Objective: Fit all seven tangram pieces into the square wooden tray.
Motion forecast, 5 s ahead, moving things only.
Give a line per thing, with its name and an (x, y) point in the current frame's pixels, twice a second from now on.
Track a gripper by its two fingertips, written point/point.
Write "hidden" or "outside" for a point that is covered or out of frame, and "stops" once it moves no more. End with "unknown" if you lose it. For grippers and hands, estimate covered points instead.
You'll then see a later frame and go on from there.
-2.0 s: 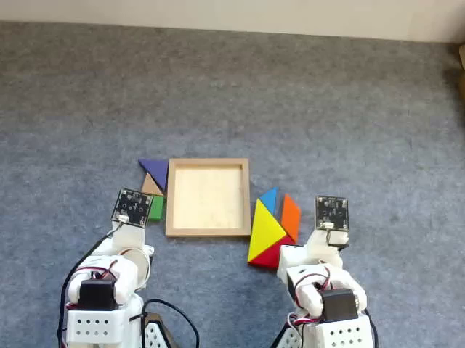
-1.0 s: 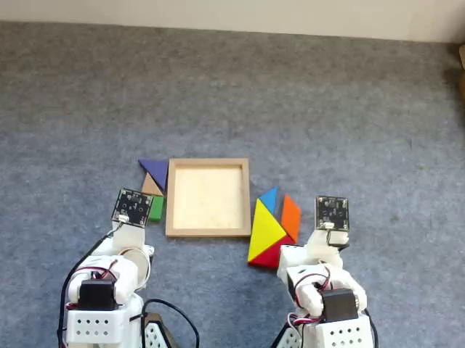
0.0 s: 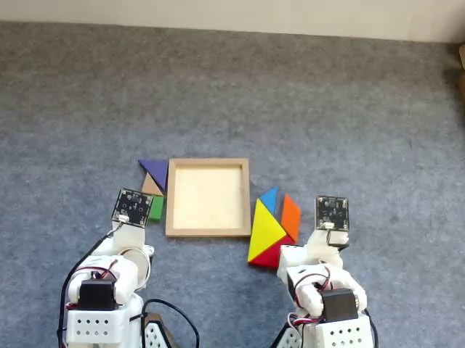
right gripper: (301, 257)/(308, 257) (301, 257)/(308, 257) (303, 254)/(311, 254) (305, 237)/(312, 227) (293, 228)/(305, 214) (274, 231)/(296, 221) (254, 233)/(287, 228) (259, 236)/(302, 229) (272, 235)/(317, 229) (262, 239)/(309, 230) (252, 242)/(301, 231)

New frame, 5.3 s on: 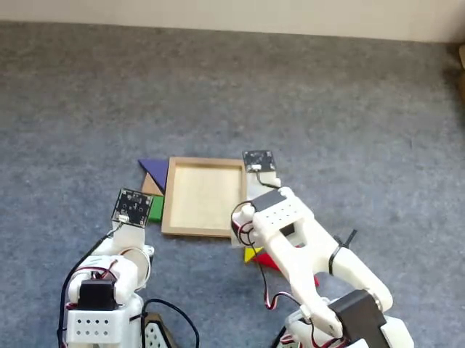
large yellow triangle: (259, 231) (259, 231) (259, 231) (259, 231) (269, 229) (257, 208) (226, 194) (204, 191) (201, 192) (201, 192) (189, 192)
right gripper: (246, 244)/(296, 232) (246, 244)/(294, 232) (245, 244)/(291, 232) (248, 244)/(282, 235) (256, 239)/(291, 232) (247, 221)/(280, 212) (216, 208)/(247, 198) (188, 203)/(226, 192) (200, 198)/(237, 187) (217, 204)/(243, 191) (207, 215)/(227, 201)

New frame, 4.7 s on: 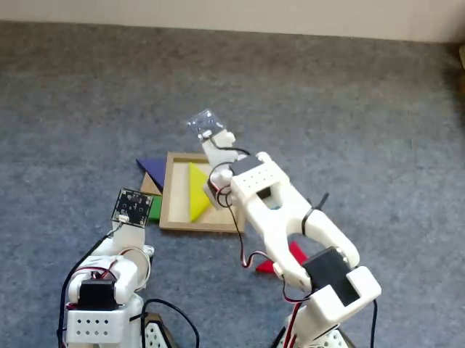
large yellow triangle: (201, 192) (181, 192) (181, 192) (182, 191) (189, 193) (195, 194) stops
large red triangle: (291, 265) (291, 265) (291, 265) (291, 265) (291, 265) (291, 265) (291, 264) (290, 263) (290, 260) (289, 257) (280, 237)
square wooden tray: (203, 192) (203, 192) (203, 192) (205, 193) (211, 194) (217, 195) stops
right gripper: (220, 209)/(242, 195) (198, 220)/(217, 204) (214, 207)/(230, 193) (225, 210)/(243, 198) (244, 208)/(262, 196) (265, 214)/(286, 200) (279, 254)/(304, 228) (280, 277)/(306, 247) (282, 277)/(302, 250) (284, 276)/(301, 249) (276, 256)/(291, 228)

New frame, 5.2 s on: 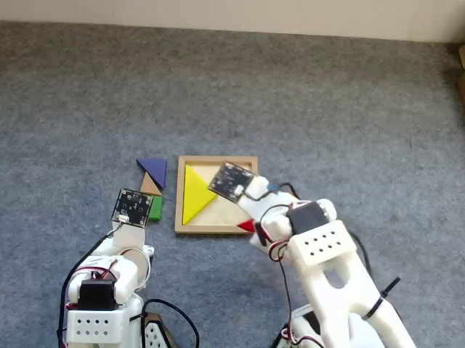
large red triangle: (275, 228) hidden (258, 136) (258, 136) (258, 136) (258, 136) (258, 136) (261, 143) (264, 147) stops
right gripper: (272, 246)/(286, 218) (246, 214)/(258, 195) (239, 203)/(247, 192) (251, 168)/(271, 161) (247, 156)/(280, 146) (251, 150)/(283, 144) (253, 150)/(281, 144) (264, 155)/(290, 147) (275, 159)/(300, 150) (260, 152)/(295, 143) (251, 151)/(288, 142)

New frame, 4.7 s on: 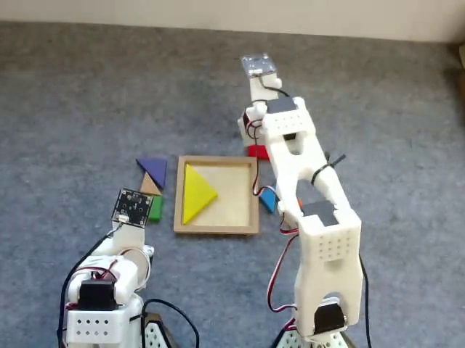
large red triangle: (264, 146) (266, 147) (266, 144) (266, 140) (267, 136) (267, 135) (267, 135) (267, 138) (266, 140) (275, 152) (291, 174)
right gripper: (248, 147)/(290, 138) (252, 153)/(287, 146) (256, 153)/(288, 145) (259, 151)/(291, 142) (263, 149)/(294, 139) (260, 136)/(292, 129) (256, 138)/(287, 132) (255, 142)/(281, 136) (251, 148)/(278, 141) (262, 157)/(287, 152) (280, 174)/(302, 171)

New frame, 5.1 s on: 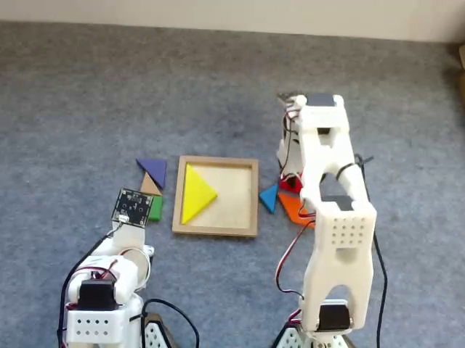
large red triangle: (295, 179) (296, 180) (296, 180) (296, 180) (296, 180) (297, 181) (298, 181) (299, 181) (300, 181) (302, 181) (307, 167)
right gripper: (283, 178)/(305, 175) (294, 157)/(318, 153) (286, 164)/(316, 157) (277, 171)/(313, 161) (271, 177)/(311, 166) (273, 181)/(310, 170) (275, 183)/(309, 173) (276, 184)/(309, 174) (278, 186)/(310, 175) (281, 184)/(311, 173) (284, 173)/(316, 161)

